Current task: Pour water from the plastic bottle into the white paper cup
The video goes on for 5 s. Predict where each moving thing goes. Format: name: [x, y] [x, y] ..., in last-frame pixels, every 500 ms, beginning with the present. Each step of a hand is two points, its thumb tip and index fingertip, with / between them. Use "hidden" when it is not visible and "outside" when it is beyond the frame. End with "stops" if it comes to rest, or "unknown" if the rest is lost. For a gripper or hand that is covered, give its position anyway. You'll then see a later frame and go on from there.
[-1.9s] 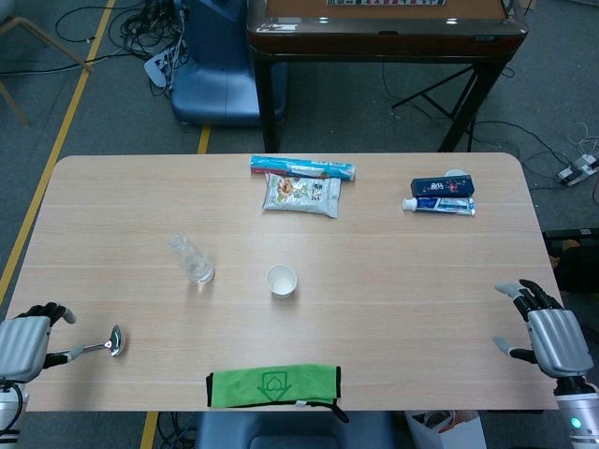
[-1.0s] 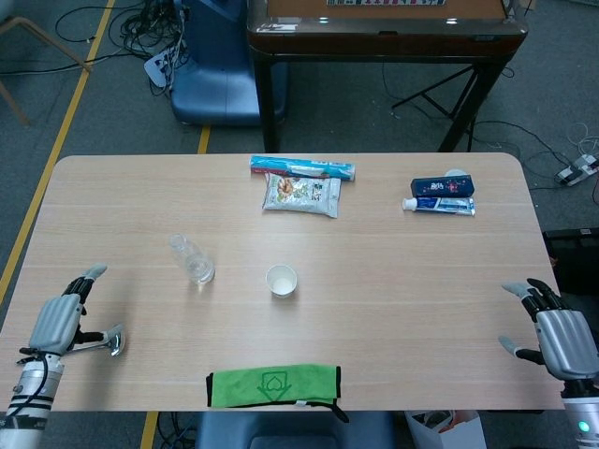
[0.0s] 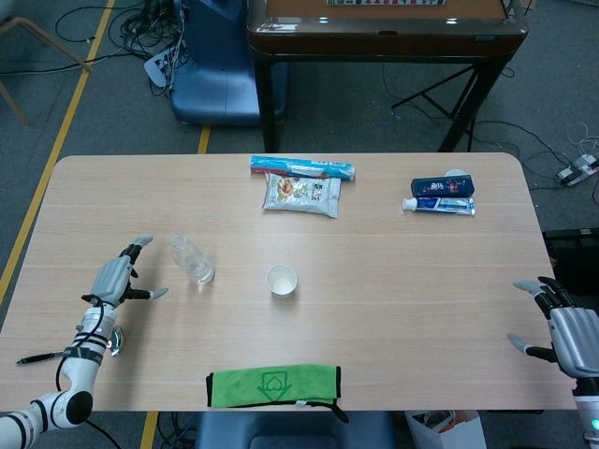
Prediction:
clear plastic bottle: [193, 261] [193, 261] [193, 261] [193, 261] [194, 261] [197, 262] [200, 262] [208, 265] [221, 269] [230, 268] [232, 264]
left robot hand: [168, 290]/[152, 238] [183, 283]/[167, 234] [194, 281]/[177, 233] [204, 278]/[187, 231] [210, 274]/[194, 230] [213, 273]/[200, 239] [216, 272]/[205, 247] [225, 276]/[215, 250] [232, 285]/[231, 257] [228, 287]/[238, 259] [223, 281]/[240, 256]
right robot hand: [508, 335]/[513, 283] [512, 334]/[518, 283] [514, 335]/[521, 283] stops

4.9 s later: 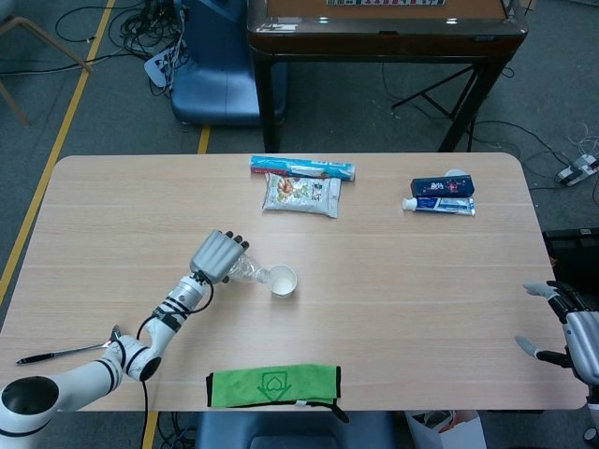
clear plastic bottle: [233, 265] [229, 261] [227, 258] [230, 256] [234, 254] [235, 251] [235, 248] [234, 245] [231, 244] stops
left robot hand: [224, 283]/[241, 256] [220, 277]/[239, 253] [219, 272]/[239, 251] [222, 270]/[243, 251] [227, 268]/[248, 251] [228, 265]/[250, 248] [228, 263]/[250, 246] [227, 261]/[249, 243] [224, 261]/[246, 242] [222, 261]/[242, 242] [220, 262]/[241, 243]

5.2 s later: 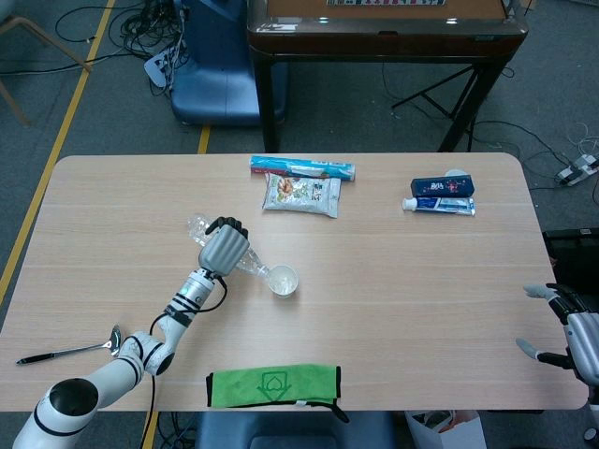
clear plastic bottle: [226, 246] [226, 246] [226, 247] [226, 250] [220, 251] [207, 246] [193, 247] [174, 247] [160, 251] [148, 259] [149, 268]
left robot hand: [220, 263]/[241, 243] [220, 263]/[241, 243] [220, 264]/[240, 243] [221, 267]/[239, 244] [220, 268]/[231, 241] [211, 267]/[214, 238] [201, 263]/[195, 235] [191, 254]/[175, 230] [182, 254]/[162, 230] [168, 261]/[145, 238] [170, 270]/[145, 244]

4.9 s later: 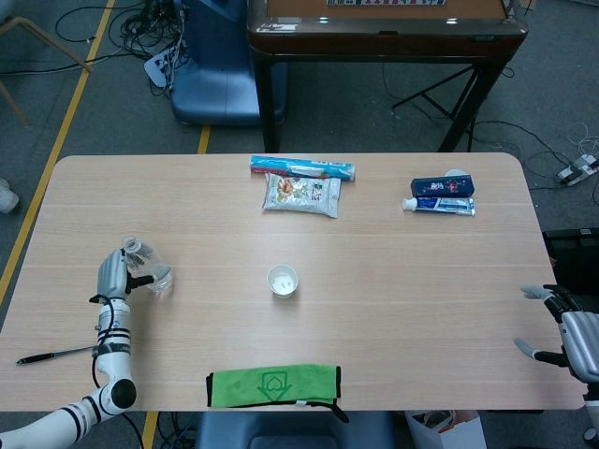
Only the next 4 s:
clear plastic bottle: [149, 267] [152, 273] [149, 277] stops
left robot hand: [169, 268]/[145, 245] [171, 278]/[145, 239] [168, 283]/[140, 241] [165, 287]/[136, 243] [161, 290]/[132, 246] [148, 297]/[119, 251] [115, 316]/[94, 262] [99, 342]/[92, 298] [90, 352]/[89, 317]

